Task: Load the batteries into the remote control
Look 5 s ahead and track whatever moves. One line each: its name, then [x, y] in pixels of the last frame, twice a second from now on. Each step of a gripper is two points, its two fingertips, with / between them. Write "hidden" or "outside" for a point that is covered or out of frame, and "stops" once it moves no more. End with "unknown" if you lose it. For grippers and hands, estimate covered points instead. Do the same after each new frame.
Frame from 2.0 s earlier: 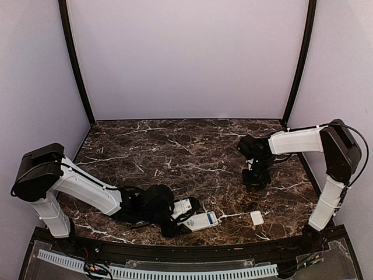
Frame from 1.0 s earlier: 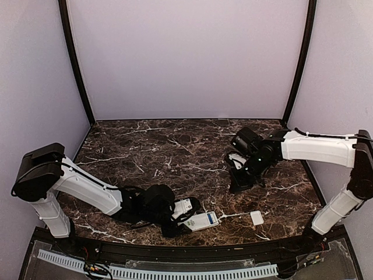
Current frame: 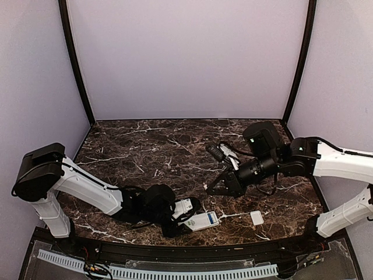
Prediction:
gold and white battery: [206, 188] [203, 170] [202, 149] [211, 115] [217, 100] [215, 178] hidden hidden hidden hidden hidden
robot's left gripper: [186, 220]/[190, 233] [178, 219]/[183, 236] [179, 187]/[184, 210] [181, 162]/[187, 189] [178, 170]/[185, 195] [175, 214]/[179, 236] [173, 212]/[179, 232] [178, 212]/[183, 237] [185, 217]/[188, 237] [185, 220]/[188, 233] [185, 220]/[189, 233]
robot's right gripper: [207, 192]/[208, 191] [203, 162]/[203, 161] [199, 155]/[199, 154] [199, 151]/[199, 149] [219, 90]/[219, 90] [213, 184]/[214, 184] [212, 206]/[213, 206] [212, 211]/[213, 210] [216, 211]/[217, 211] [216, 217]/[217, 217] [214, 216]/[215, 216]

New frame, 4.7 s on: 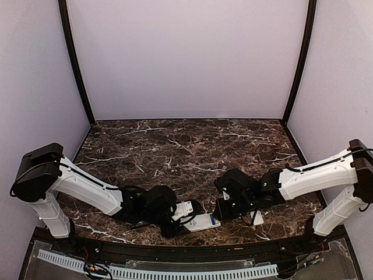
robot's right gripper: [214, 215]/[215, 215] [214, 214]/[215, 214] [212, 218]/[215, 217] [214, 217]/[221, 214] [213, 208]/[216, 207] [212, 208]/[212, 208] [212, 211]/[212, 210] [213, 217]/[213, 217] [215, 219]/[215, 219] [224, 213]/[226, 212] [255, 211]/[269, 212]

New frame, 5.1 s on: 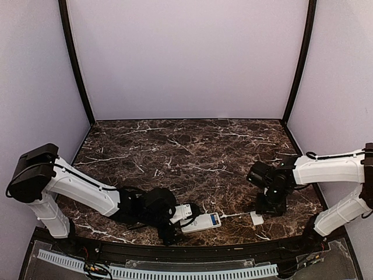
white battery cover: [257, 218] [252, 218] [235, 205] [214, 171] [193, 151] [192, 152] [191, 154] [193, 169] [198, 185] [207, 179] [207, 177]
robot's left gripper: [182, 217]/[187, 240] [178, 192]/[186, 220] [171, 181]/[181, 211] [183, 168]/[196, 194] [187, 159]/[191, 164] [186, 154]/[190, 159] [189, 152]/[189, 152] [184, 166]/[184, 167] [197, 182]/[197, 182] [207, 182]/[207, 182] [207, 181]/[207, 181]
robot's right gripper: [259, 214]/[271, 215] [253, 221]/[256, 221] [241, 209]/[241, 209] [214, 166]/[214, 166] [197, 152]/[197, 152] [195, 153]/[195, 153] [195, 154]/[195, 154] [215, 143]/[225, 136] [205, 161]/[214, 165] stops

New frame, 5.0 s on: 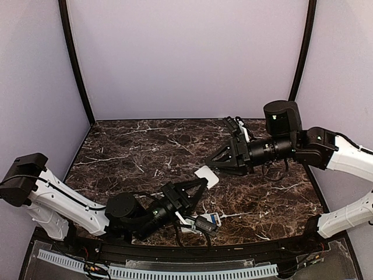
white battery cover: [207, 177] [206, 175] [206, 175] [208, 173] [215, 170] [248, 175] [283, 181] [258, 189] [214, 201] [203, 193] [205, 194]
robot's left gripper: [207, 181]/[207, 181] [207, 179]/[207, 179] [206, 178]/[206, 178] [205, 177]/[205, 177] [201, 170]/[205, 181] [174, 152]/[186, 173] [172, 168]/[182, 185] [170, 171]/[181, 189] [164, 169]/[175, 189] [156, 165]/[169, 181] [147, 163]/[161, 178]
robot's right gripper: [206, 162]/[211, 167] [212, 165]/[215, 168] [206, 172]/[207, 174] [207, 171]/[207, 172] [215, 164]/[215, 165] [222, 174]/[222, 174] [240, 166]/[243, 167] [271, 171]/[289, 176] [271, 176]/[286, 179] [224, 169]/[239, 168] [197, 192]/[216, 189]

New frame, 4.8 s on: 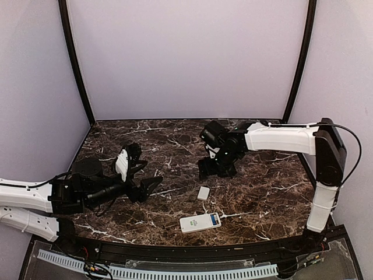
white battery cover: [203, 193] [207, 195] [212, 197] [225, 202] [231, 215] [224, 220] [221, 221] [222, 222] [223, 223] [224, 224] [226, 223]
robot's left gripper: [148, 163]/[162, 178] [147, 165]/[161, 180] [147, 166]/[161, 181] [176, 199]/[184, 219] [180, 214]/[185, 236] [182, 219]/[186, 236] stops
robot's right gripper: [201, 178]/[221, 176] [200, 194]/[216, 191] [206, 196]/[214, 194] [221, 199]/[229, 197] [226, 213]/[235, 211] [217, 216]/[226, 214] [216, 219]/[225, 218] [216, 219]/[224, 217] [215, 219]/[224, 217] [221, 218]/[226, 218] [225, 220]/[225, 220]

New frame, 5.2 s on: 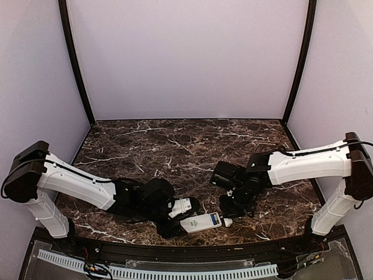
white battery cover: [228, 221] [217, 201] [213, 192] [214, 191] [214, 188] [215, 185] [215, 183] [213, 181] [213, 180] [213, 172] [212, 161]
robot's left gripper: [183, 218]/[186, 234] [192, 187]/[196, 205] [193, 193]/[196, 218] [198, 181]/[201, 202] [194, 181]/[201, 205] [202, 185]/[207, 207] [214, 191]/[216, 202] [217, 190]/[218, 195] [215, 189]/[216, 192] [215, 188]/[215, 188] [214, 174]/[214, 174]
robot's right gripper: [229, 216]/[229, 216] [209, 195]/[209, 195] [218, 182]/[218, 182] [215, 188]/[215, 188] [216, 188]/[217, 188] [219, 184]/[219, 184] [216, 182]/[216, 182] [215, 182]/[215, 182] [215, 181]/[215, 181] [211, 176]/[219, 177] [232, 162]/[243, 165]

